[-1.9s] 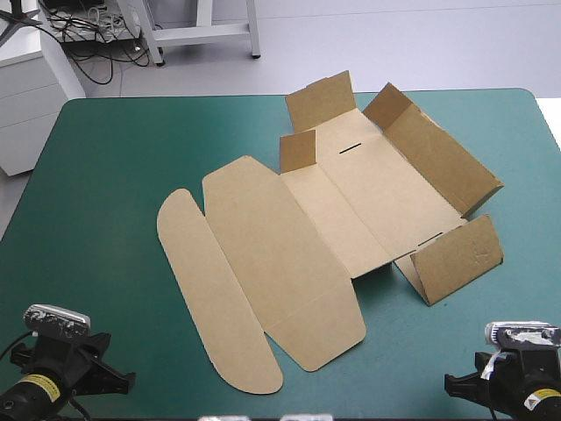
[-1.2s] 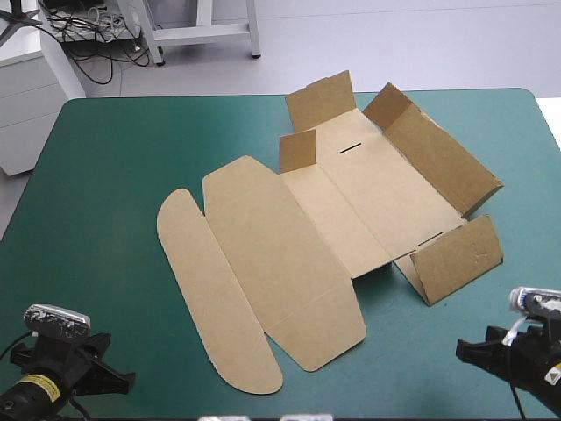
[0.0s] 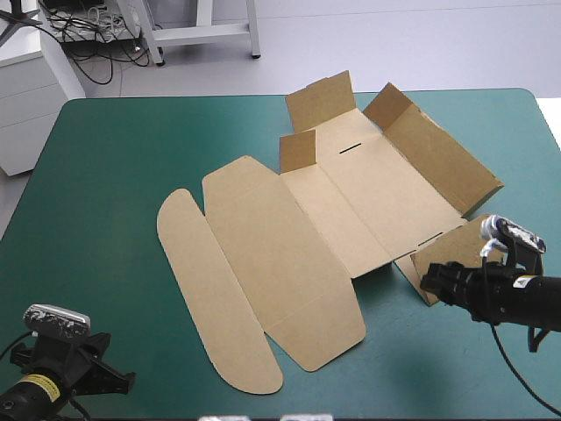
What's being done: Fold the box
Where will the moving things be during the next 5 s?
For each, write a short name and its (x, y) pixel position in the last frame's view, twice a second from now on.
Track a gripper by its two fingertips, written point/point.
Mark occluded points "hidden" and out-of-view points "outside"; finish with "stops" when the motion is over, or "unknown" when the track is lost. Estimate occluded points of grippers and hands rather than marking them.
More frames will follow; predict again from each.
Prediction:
brown cardboard box: (323, 230) (323, 230) (323, 230) (320, 227) (316, 233) (330, 244) (354, 242) (300, 250) (274, 271) (270, 278) (271, 282)
right gripper: (430, 284)/(437, 268) (418, 268)/(397, 246) (406, 270)/(387, 245) (393, 269)/(381, 254) (389, 270)/(383, 263) (417, 256)/(410, 254) (435, 214)/(428, 214) (336, 183)/(331, 187) (291, 187)/(289, 194) (284, 189)/(284, 197) (284, 189)/(283, 198)

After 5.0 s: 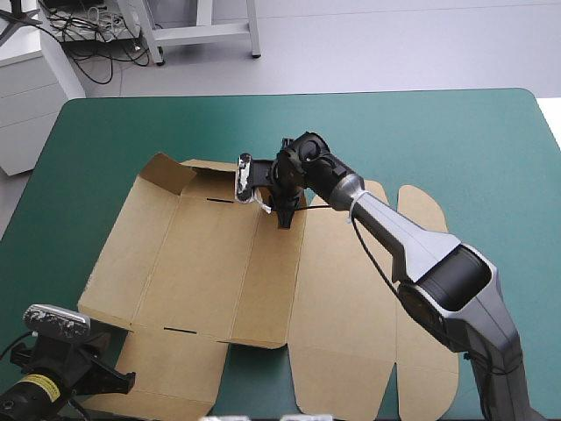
left gripper: (98, 339)/(105, 340) (98, 339)/(105, 340) (98, 339)/(105, 340) (98, 328)/(106, 329) (99, 297)/(107, 299) (116, 196)/(123, 198) (22, 178)/(27, 182) (23, 182)/(27, 187) (71, 218)/(81, 237) (122, 257)/(108, 270) (142, 277)/(119, 284)
right gripper: (284, 189)/(283, 198) (388, 137)/(367, 150) (493, 138)/(463, 151) (559, 221)/(534, 229) (554, 299)/(525, 305) (551, 305)/(522, 311) (550, 303)/(522, 310) (550, 301)/(522, 308) (550, 299)/(521, 306) (547, 301)/(518, 308) (546, 302)/(517, 309)

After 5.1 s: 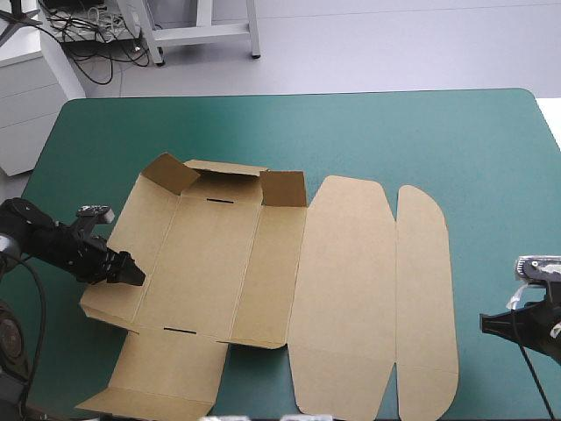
brown cardboard box: (272, 282) (273, 282) (272, 283) (263, 292) (282, 286) (312, 277) (329, 279) stops
left gripper: (144, 279)/(120, 286) (135, 277)/(125, 282) (135, 277)/(129, 281) (146, 256)/(141, 259) (218, 192)/(215, 188) (274, 166)/(273, 161) (298, 174)/(298, 167) (302, 176)/(302, 170) stops
right gripper: (546, 302)/(517, 309) (546, 302)/(517, 309) (544, 302)/(515, 309) (544, 302)/(515, 309) (544, 302)/(515, 309) (544, 302)/(515, 309) (542, 302)/(515, 309) (530, 281)/(510, 284) (514, 255)/(505, 252) (499, 229)/(499, 221) (483, 206)/(485, 198)

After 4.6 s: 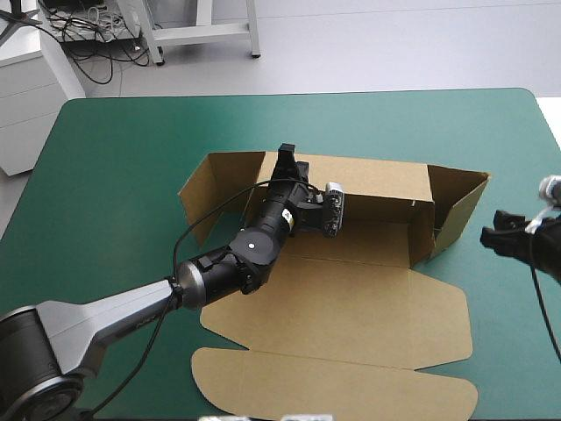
right gripper: (495, 223)/(498, 213) (479, 201)/(482, 193) (463, 180)/(465, 173) (448, 168)/(450, 161) (439, 188)/(442, 181) (431, 208)/(433, 202) (424, 225)/(426, 218) (422, 227)/(426, 218) (413, 223)/(425, 217) (402, 214)/(420, 215) (399, 204)/(419, 204)

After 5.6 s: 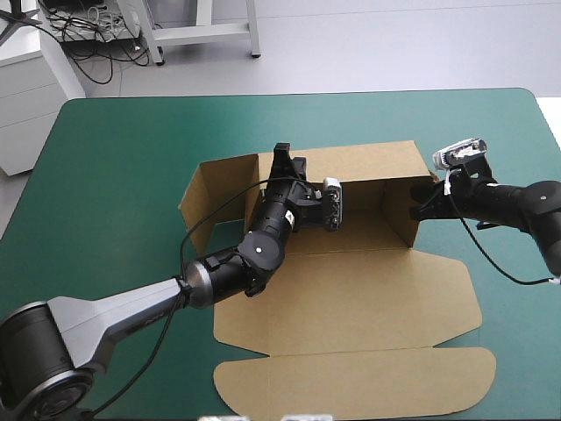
brown cardboard box: (331, 275) (328, 275) (332, 272) (336, 276) (333, 282) (325, 283) (322, 271) (322, 260) (322, 255) (319, 243) (313, 223)
left gripper: (301, 169)/(301, 163) (304, 187)/(305, 153) (315, 199)/(318, 151) (273, 166)/(243, 134) (175, 146)/(120, 129) (91, 154)/(35, 144) (81, 173)/(46, 167) (79, 186)/(72, 184) (75, 200)/(71, 199) (90, 198)/(87, 195) (117, 186)/(114, 182)
right gripper: (409, 194)/(420, 194) (393, 191)/(402, 189) (399, 191)/(406, 189) (407, 183)/(415, 182) (408, 187)/(415, 186) (399, 196)/(408, 195) (390, 181)/(406, 181) (402, 150)/(422, 150) (386, 169)/(411, 169) (381, 173)/(405, 172) (389, 156)/(408, 155)

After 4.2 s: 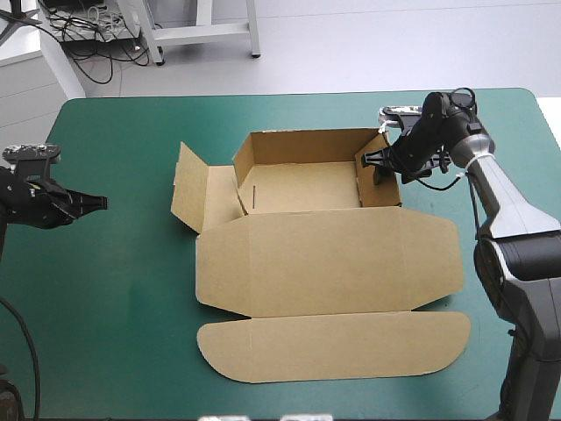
brown cardboard box: (322, 255) (316, 235) (311, 214) (304, 207) (294, 226) (284, 244) (260, 250) (244, 260) (236, 264) (225, 269) (244, 266)
left gripper: (75, 204)/(71, 203) (101, 193)/(98, 190) (128, 181)/(126, 177) (151, 173)/(149, 168) (166, 171)/(164, 166) (181, 169)/(180, 164) (179, 171)/(177, 165) (170, 192)/(169, 185) (163, 209)/(159, 202) (144, 212)/(134, 209) (162, 204)/(151, 203)
right gripper: (376, 183)/(403, 182) (384, 166)/(406, 165) (393, 149)/(409, 147) (389, 141)/(402, 139) (364, 151)/(376, 149) (339, 161)/(350, 158) (314, 164)/(324, 161) (296, 173)/(305, 171) (291, 179)/(300, 177) (286, 185)/(294, 182) (310, 184)/(318, 182)

